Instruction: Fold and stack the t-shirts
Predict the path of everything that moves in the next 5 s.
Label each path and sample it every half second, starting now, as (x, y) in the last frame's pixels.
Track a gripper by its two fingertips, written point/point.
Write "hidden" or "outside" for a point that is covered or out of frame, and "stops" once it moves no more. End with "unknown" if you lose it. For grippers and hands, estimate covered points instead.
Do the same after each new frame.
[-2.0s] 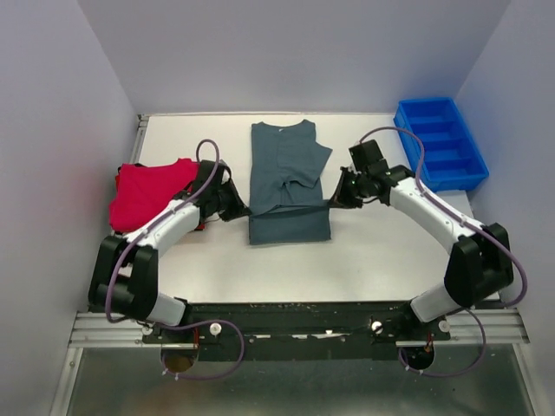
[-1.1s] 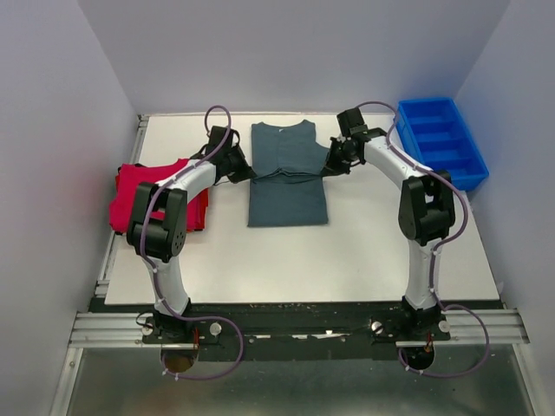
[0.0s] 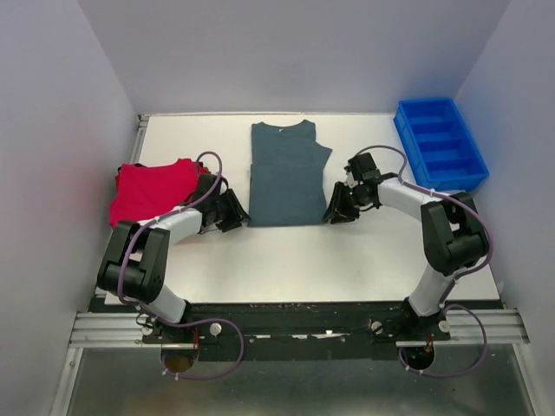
blue-grey t-shirt: (289, 174) (289, 174) (289, 174) (293, 182) (298, 193) (299, 187) (299, 184) (299, 183) (296, 182) (296, 188) (295, 215)
robot's left gripper: (241, 224)/(250, 219) (246, 222)/(254, 218) (254, 223)/(257, 221) (255, 220)/(255, 220) (258, 213)/(258, 213) (264, 162)/(264, 162) (252, 161)/(265, 152) (258, 170)/(269, 162) (266, 162)/(270, 160) (267, 167)/(267, 167) (262, 193)/(267, 190)
robot's right gripper: (324, 219)/(330, 221) (323, 221)/(325, 222) (323, 222)/(323, 222) (332, 218)/(332, 218) (343, 213)/(343, 213) (336, 165)/(336, 165) (330, 160)/(340, 166) (326, 166)/(336, 171) (319, 163)/(322, 164) (321, 171)/(321, 171) (321, 190)/(330, 195)

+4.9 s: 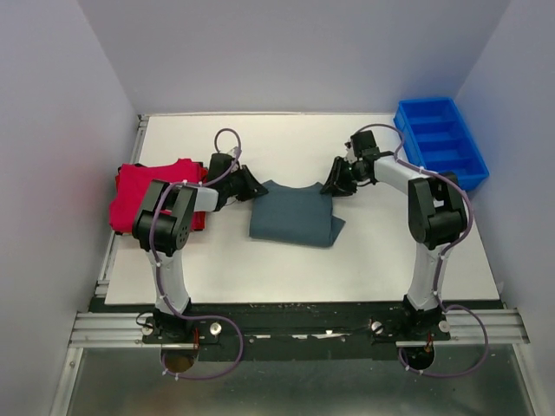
blue-grey t-shirt: (295, 215) (294, 214) (294, 214) (293, 217) (278, 188) (226, 175) (180, 191) (166, 198) (164, 192) (161, 193) (159, 193)
robot's left gripper: (265, 191)/(266, 190) (260, 191)/(268, 187) (270, 187)/(270, 187) (263, 193)/(263, 193) (242, 174)/(242, 174) (183, 153)/(183, 153) (114, 173)/(114, 173) (95, 182)/(95, 182) (113, 166)/(115, 165) (98, 154)/(117, 142) (123, 192)/(123, 192)
robot's right gripper: (322, 192)/(329, 195) (319, 191)/(329, 195) (318, 193)/(318, 193) (316, 188)/(316, 188) (306, 167)/(306, 167) (260, 152)/(260, 152) (194, 169)/(194, 169) (174, 177)/(174, 177) (178, 160)/(188, 159) (186, 154)/(189, 154) (165, 206)/(165, 206)

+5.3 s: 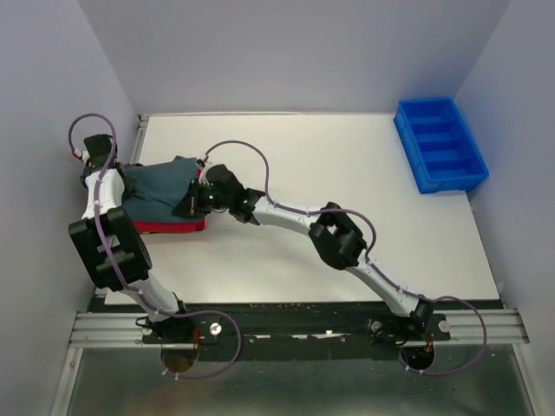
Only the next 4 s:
robot's left gripper: (127, 192)/(127, 192) (127, 185)/(127, 185) (137, 213)/(137, 213) (121, 191)/(121, 191) (125, 181)/(125, 181) (137, 157)/(140, 154) (212, 193)/(228, 187) (249, 213)/(272, 215) (254, 212)/(277, 217)
robot's right gripper: (174, 212)/(174, 212) (167, 194)/(167, 194) (178, 199)/(178, 199) (182, 181)/(182, 181) (197, 176)/(197, 176) (223, 185)/(223, 185) (301, 181)/(321, 178) (350, 225)/(375, 226) (352, 225)/(377, 227)

